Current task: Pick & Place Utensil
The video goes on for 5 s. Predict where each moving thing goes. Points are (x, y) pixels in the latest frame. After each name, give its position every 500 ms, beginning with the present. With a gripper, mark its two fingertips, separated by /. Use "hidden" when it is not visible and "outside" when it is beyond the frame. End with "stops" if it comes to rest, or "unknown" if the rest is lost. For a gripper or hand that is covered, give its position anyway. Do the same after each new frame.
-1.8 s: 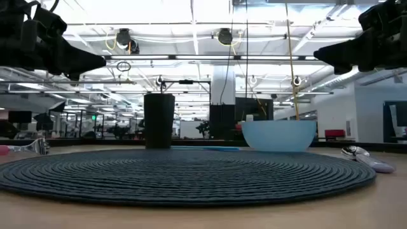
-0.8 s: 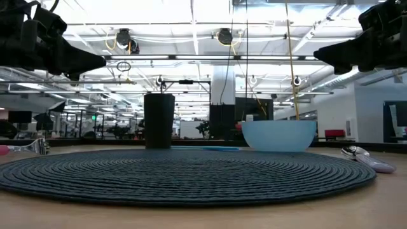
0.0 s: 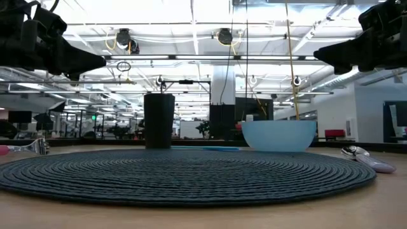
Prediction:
robot's left gripper: (106, 63)/(104, 61) (106, 63)/(104, 61) (106, 45)/(104, 41) (105, 50)/(103, 46) (110, 27)/(106, 19) (120, 28)/(116, 16) (120, 40)/(117, 32) (119, 43)/(116, 35) (119, 44)/(116, 35) (119, 44)/(116, 35) (118, 49)/(115, 40)
robot's right gripper: (318, 69)/(314, 70) (318, 59)/(313, 61) (318, 38)/(314, 42) (320, 25)/(316, 30) (306, 23)/(303, 28) (294, 15)/(292, 21) (290, 54)/(289, 56) (291, 68)/(295, 70) (296, 97)/(302, 99) (296, 115)/(303, 117) (298, 125)/(305, 126)

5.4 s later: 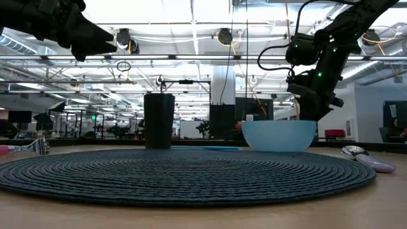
light blue bowl: (279, 135) (282, 135) (287, 135) (289, 135) (289, 135) (289, 132) (289, 123) (288, 108) (287, 92) (279, 80) (263, 72)
robot's left gripper: (118, 50)/(114, 41) (118, 50)/(114, 41) (118, 50)/(114, 41) (118, 50)/(114, 41) (118, 50)/(114, 41) (118, 50)/(114, 40) (118, 49)/(115, 40) (118, 49)/(115, 40) (118, 49)/(115, 39) (119, 43)/(116, 33) (120, 41)/(117, 30)
robot's right gripper: (300, 127)/(304, 127) (301, 127)/(303, 127) (301, 127)/(301, 127) (301, 127)/(301, 127) (301, 127)/(301, 127) (299, 122)/(299, 122) (300, 119)/(301, 119) (299, 115)/(299, 115) (296, 98)/(296, 98) (286, 84)/(286, 84) (268, 49)/(268, 49)

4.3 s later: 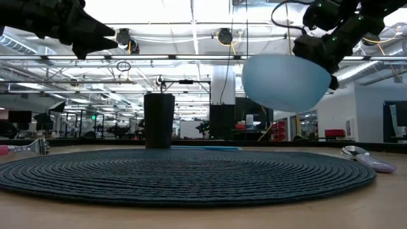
light blue bowl: (286, 83) (269, 75) (253, 68) (236, 60) (226, 113) (215, 104) (216, 115) (216, 127) stops
robot's left gripper: (119, 45)/(116, 35) (120, 41)/(117, 30) (120, 41)/(117, 30) (117, 40)/(110, 26) (121, 48)/(111, 34) (123, 53)/(113, 40) (123, 53)/(113, 39) (123, 53)/(113, 39) (122, 55)/(109, 38) (139, 60)/(123, 48) (169, 92)/(170, 80)
robot's right gripper: (291, 91)/(291, 92) (276, 60)/(276, 60) (251, 47)/(251, 47) (236, 81)/(237, 81) (233, 112)/(233, 112) (223, 108)/(223, 108) (227, 111)/(227, 111) (226, 110)/(227, 111) (225, 104)/(227, 106) (244, 51)/(246, 53) (269, 53)/(270, 56)

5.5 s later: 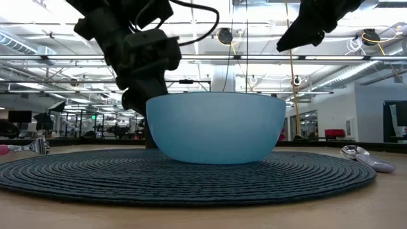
light blue bowl: (216, 127) (201, 122) (184, 117) (160, 113) (137, 109) (131, 125) stops
robot's left gripper: (169, 126)/(174, 117) (167, 126)/(171, 120) (168, 124)/(169, 123) (163, 120)/(163, 119) (142, 110)/(142, 109) (137, 113)/(137, 112) (139, 112)/(139, 112) (129, 94)/(130, 92) (53, 86)/(45, 84) (21, 94)/outside outside

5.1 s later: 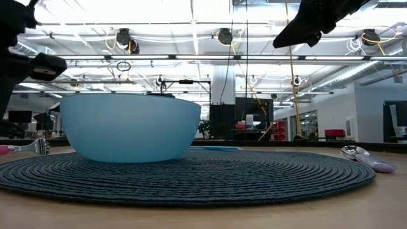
pink-handled fork: (18, 148) (12, 148) (3, 148) (2, 148) hidden hidden hidden hidden (52, 66) (66, 49) (90, 19)
robot's left gripper: outside outside outside outside outside outside outside outside (39, 68)/(34, 69) (98, 25)/(97, 27) outside

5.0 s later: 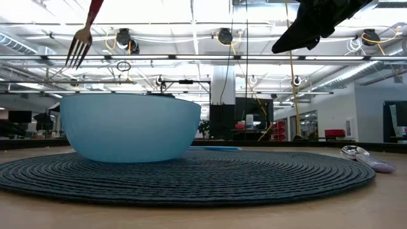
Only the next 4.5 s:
pink-handled fork: (90, 19) (121, 10) (138, 19) (145, 40) (141, 55) (135, 69) (141, 84) (144, 98) (150, 116) (166, 120)
robot's left gripper: outside outside outside (157, 13)/(156, 11) (155, 34)/(155, 32) (147, 49)/(147, 46) (154, 66)/(154, 64) (154, 82)/(155, 79) (154, 85)/(155, 82) (154, 85)/(155, 82)
robot's right gripper: (272, 50)/(272, 52) (272, 50)/(272, 52) (275, 47)/(275, 49) (278, 44)/(277, 47) stops

